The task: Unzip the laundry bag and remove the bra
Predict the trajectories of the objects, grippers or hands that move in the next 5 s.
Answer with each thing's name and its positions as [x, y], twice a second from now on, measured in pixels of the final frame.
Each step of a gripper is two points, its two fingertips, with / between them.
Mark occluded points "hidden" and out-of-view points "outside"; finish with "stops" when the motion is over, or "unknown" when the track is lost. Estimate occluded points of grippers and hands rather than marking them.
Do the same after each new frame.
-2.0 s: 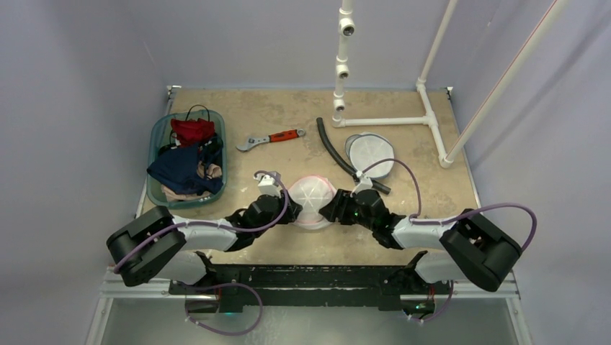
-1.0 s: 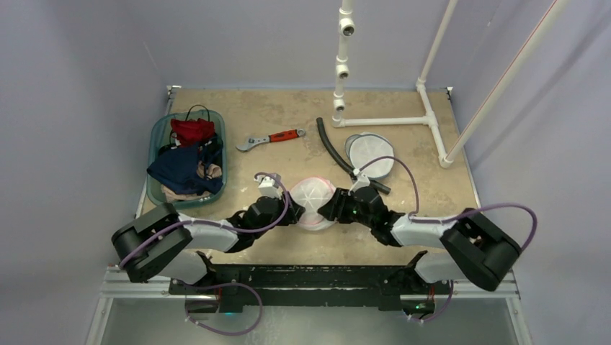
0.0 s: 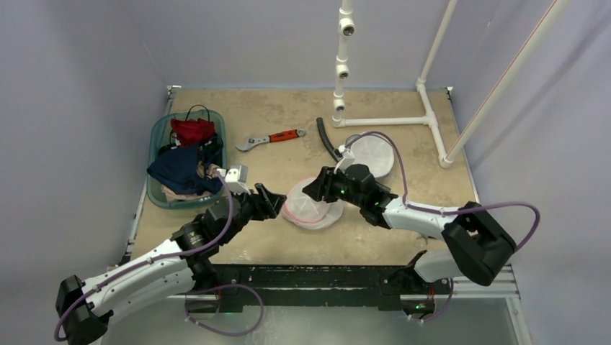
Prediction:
white mesh laundry bag with pink trim: [313, 203] [314, 207] [318, 211] [318, 211] [319, 211] [318, 213] [314, 203] [298, 156] [307, 225] [308, 216] [311, 211]
robot's left gripper: [269, 195]/[285, 196] [267, 198]/[283, 199] [275, 197]/[290, 198] [297, 205]/[310, 207] [301, 206]/[310, 207] [300, 211]/[305, 211] [291, 208]/[304, 208] [236, 164]/[256, 160] [246, 184]/[269, 183] [268, 198]/[291, 200] [276, 204]/[292, 207]
robot's right gripper: [303, 189]/[312, 188] [312, 202]/[320, 201] [323, 196]/[333, 194] [327, 216]/[337, 217] [325, 218]/[334, 219] [320, 219]/[327, 220] [323, 212]/[323, 212] [306, 158]/[306, 158] [330, 240]/[330, 240] [324, 225]/[324, 225] [327, 222]/[327, 222]

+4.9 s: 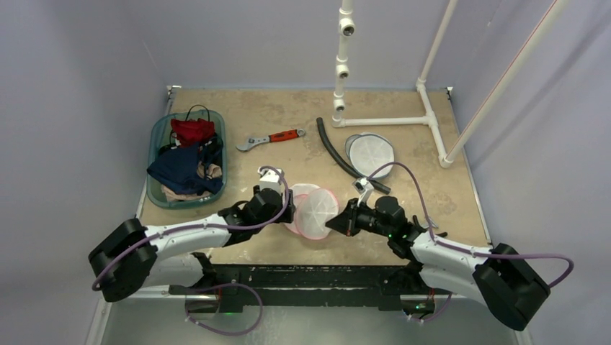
white mesh laundry bag with pink trim: [311, 212] [309, 211] [305, 213] [302, 210] [303, 212] [304, 216] [298, 215] [292, 213] [289, 212] [294, 209] [304, 204]
robot's left gripper: [276, 204]/[293, 207] [285, 203]/[286, 203] [281, 212]/[281, 212] [265, 216]/[276, 213] [253, 205]/[269, 201] [298, 192]/[303, 192] [308, 217]/[312, 217] [303, 215]/[308, 215] [265, 195]/[280, 193] [266, 214]/[282, 212] [278, 196]/[298, 194]
robot's right gripper: [326, 222]/[326, 222] [323, 221]/[323, 221] [317, 215]/[317, 215] [314, 216]/[314, 216] [314, 215]/[324, 210] [330, 195]/[340, 192] [333, 204]/[342, 202] [332, 204]/[343, 202] [324, 207]/[335, 204] [327, 205]/[338, 201] [338, 198]/[354, 193]

